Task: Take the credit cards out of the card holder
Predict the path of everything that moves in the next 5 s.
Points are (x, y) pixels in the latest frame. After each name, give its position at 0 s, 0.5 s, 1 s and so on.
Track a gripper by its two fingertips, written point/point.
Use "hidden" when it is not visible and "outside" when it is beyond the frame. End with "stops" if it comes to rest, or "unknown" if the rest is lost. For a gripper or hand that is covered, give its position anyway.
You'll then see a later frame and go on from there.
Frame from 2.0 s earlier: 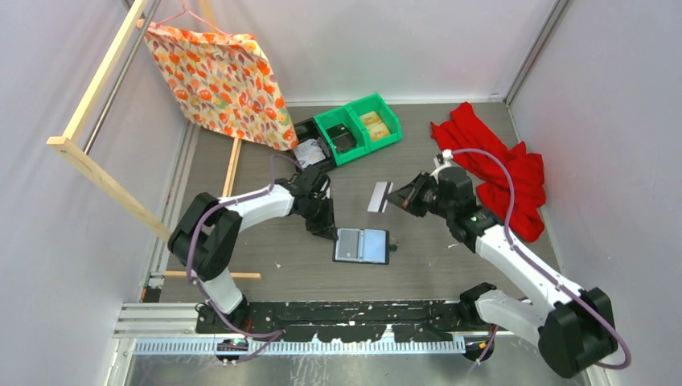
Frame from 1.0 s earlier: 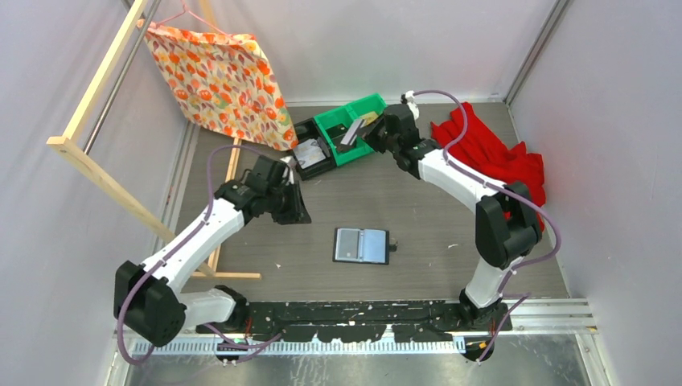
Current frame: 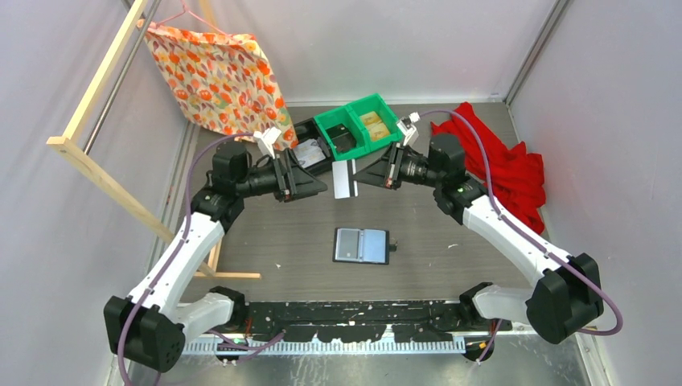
white card with black stripe: (344, 179) (333, 182) (330, 182) (315, 198) (308, 209) (308, 210) (308, 210) hidden (343, 172) (316, 145) (313, 142)
robot's left gripper: (318, 191)/(326, 185) (327, 186)/(331, 179) (330, 180)/(330, 180) (307, 191)/(308, 190) (304, 206)/(304, 206) (306, 207)/(306, 206) (308, 207)/(308, 206) (306, 207)/(312, 196) (291, 189)/(300, 175) (275, 186)/(284, 179) (272, 189)/(282, 183)
robot's right gripper: (355, 177)/(355, 177) (343, 180)/(343, 180) (339, 181)/(341, 183) (358, 186)/(372, 185) (331, 224)/(345, 209) (312, 228)/(323, 210) (314, 211)/(316, 209) (324, 205)/(325, 205) (347, 181)/(348, 181) (320, 151)/(320, 151) (317, 148)/(318, 148)

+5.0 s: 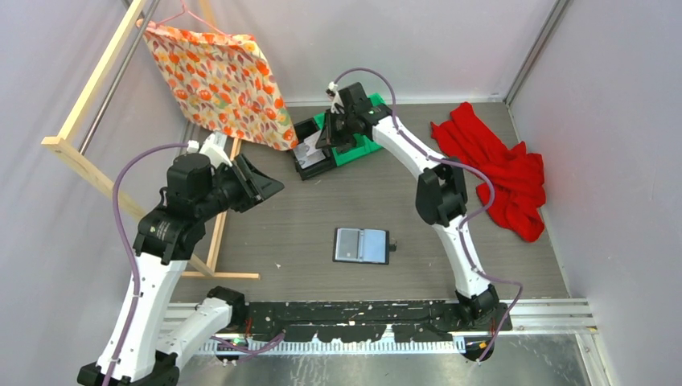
robot's left gripper: (272, 189)/(282, 184) (271, 191)/(280, 186) (268, 196)/(278, 190) (269, 198)/(279, 191) (287, 209)/(297, 203) (330, 236)/(341, 232) (340, 237)/(350, 234) (352, 242)/(363, 239) (360, 235)/(370, 232) (345, 244)/(356, 241) (349, 246)/(358, 243)
robot's right gripper: (317, 148)/(317, 148) (309, 152)/(309, 152) (299, 148)/(309, 150) (306, 143)/(320, 143) (348, 153)/(364, 153) (377, 229)/(392, 231) (375, 230)/(389, 232) (377, 233)/(392, 236) (380, 234)/(395, 237) (388, 234)/(395, 235) (389, 237)/(393, 237)

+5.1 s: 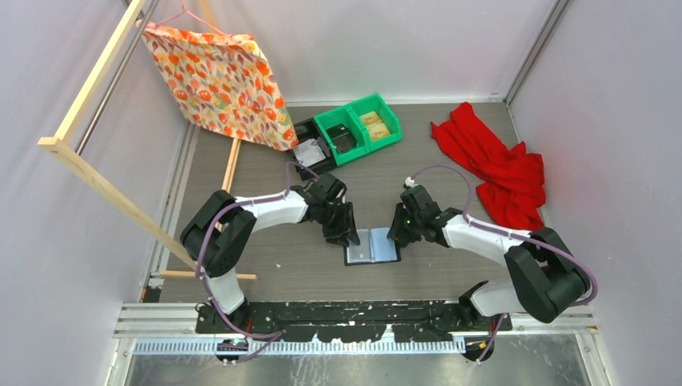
dark grey card: hidden hidden (380, 242) (376, 242) (364, 246) stops
robot's left gripper: (350, 245)/(359, 243) (368, 239)/(375, 238) (366, 240)/(372, 239) (355, 239)/(362, 238) (346, 236)/(353, 235) (350, 240)/(357, 239) (348, 246)/(355, 243) (355, 243)/(361, 241) (361, 239)/(367, 237) (383, 235)/(389, 234) (375, 225)/(381, 224)
robot's right gripper: (389, 236)/(392, 237) (384, 234)/(388, 235) (387, 238)/(396, 239) (383, 238)/(393, 239) (371, 243)/(381, 242) (366, 241)/(376, 241) (376, 239)/(376, 239) (377, 239)/(377, 239) (377, 239)/(377, 239) (396, 236)/(397, 236) (394, 234)/(397, 235)

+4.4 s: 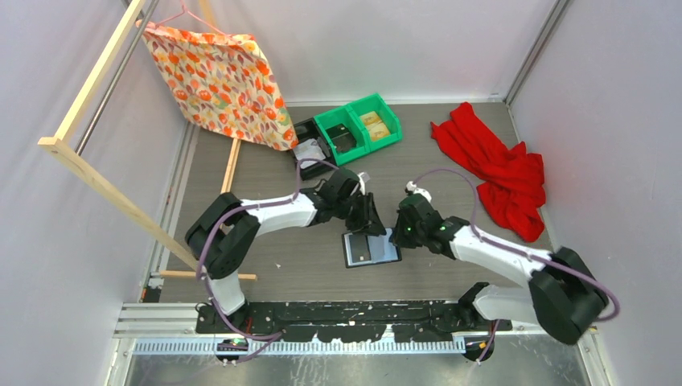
black card holder with clear sleeves: (372, 247) (372, 247) (373, 247) (373, 247) (375, 247) (377, 247) (380, 246) (383, 246) stops
dark grey card: (359, 247) (360, 247) (360, 247) (360, 247) (361, 247) (364, 247) (367, 246) (371, 245) stops
robot's left gripper: (379, 235)/(385, 233) (377, 232)/(383, 231) (349, 243)/(355, 241) (348, 247)/(353, 245) (349, 248)/(353, 246) (352, 247)/(357, 245) (356, 245)/(357, 245) (360, 245)/(360, 244) (363, 244)/(363, 243) stops
robot's right gripper: (392, 239)/(392, 239) (398, 232)/(401, 232) (367, 242)/(371, 243) (364, 242)/(370, 244) (365, 242)/(371, 244) (368, 241)/(372, 244) (373, 240)/(377, 242) (378, 238)/(379, 239) (381, 239)/(384, 242) (382, 240)/(385, 243) (387, 239)/(391, 242)

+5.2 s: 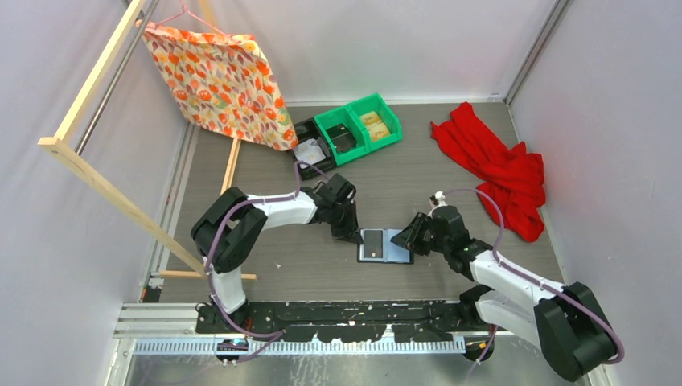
robot's left gripper: (361, 242)/(362, 242) (362, 240)/(362, 240) (364, 239)/(365, 238) (366, 240)/(368, 239) (365, 240)/(369, 239) (362, 243)/(366, 242) (364, 245)/(367, 244) (370, 244)/(373, 244) (367, 244)/(370, 243) (366, 245)/(370, 244) (372, 246)/(375, 246)

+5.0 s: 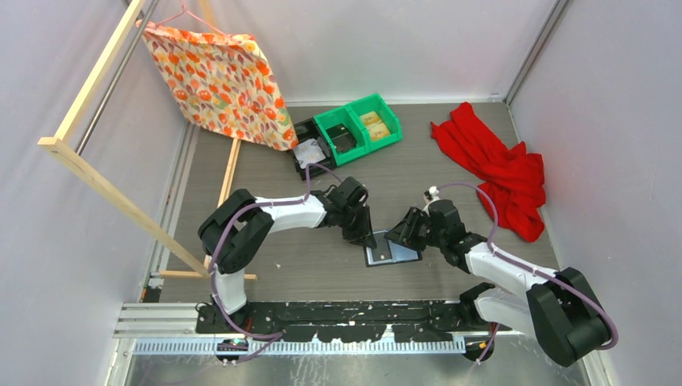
robot's right gripper: (386, 235)/(392, 239) (387, 239)/(394, 242) (390, 236)/(397, 239) (392, 239)/(397, 242) stops

